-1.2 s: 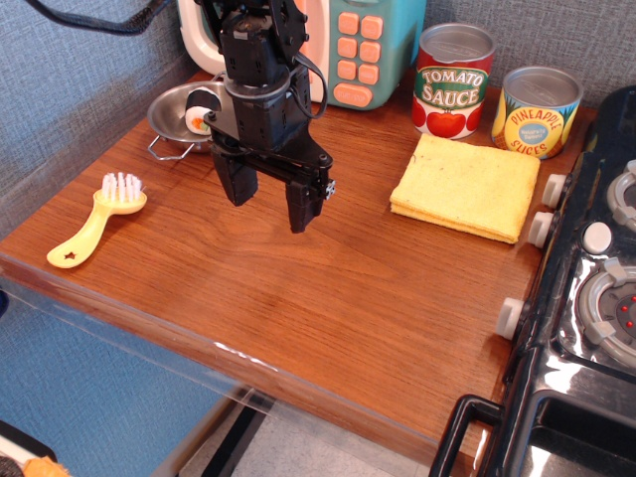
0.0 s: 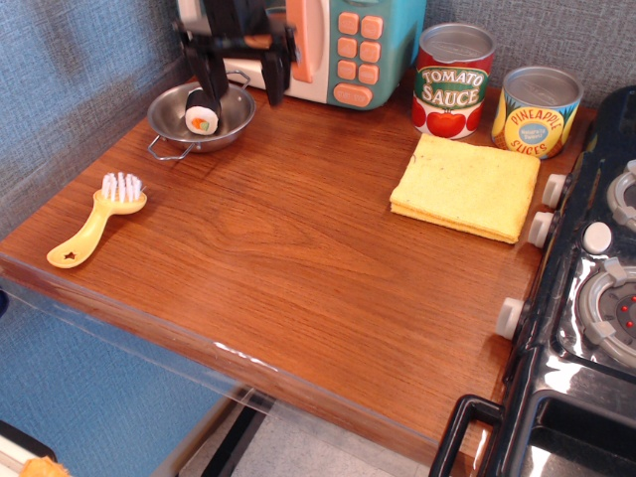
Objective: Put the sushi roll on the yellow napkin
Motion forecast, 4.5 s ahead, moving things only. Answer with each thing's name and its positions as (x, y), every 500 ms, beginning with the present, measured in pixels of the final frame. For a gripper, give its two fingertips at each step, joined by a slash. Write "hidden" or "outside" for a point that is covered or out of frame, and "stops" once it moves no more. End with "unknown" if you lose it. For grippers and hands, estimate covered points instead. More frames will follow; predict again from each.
sushi roll: (203, 111) (203, 111) (207, 116) (217, 116) (283, 81) (387, 102) (424, 137) (438, 159) stops
black robot gripper: (216, 98)/(275, 104) (194, 94)/(252, 100) (183, 117)/(239, 121) (193, 121)/(240, 127) (260, 84)/(304, 93) (364, 103)/(408, 117) (403, 129)/(457, 147) (405, 138)/(470, 157) (314, 141)/(382, 158) (239, 170)/(300, 194)

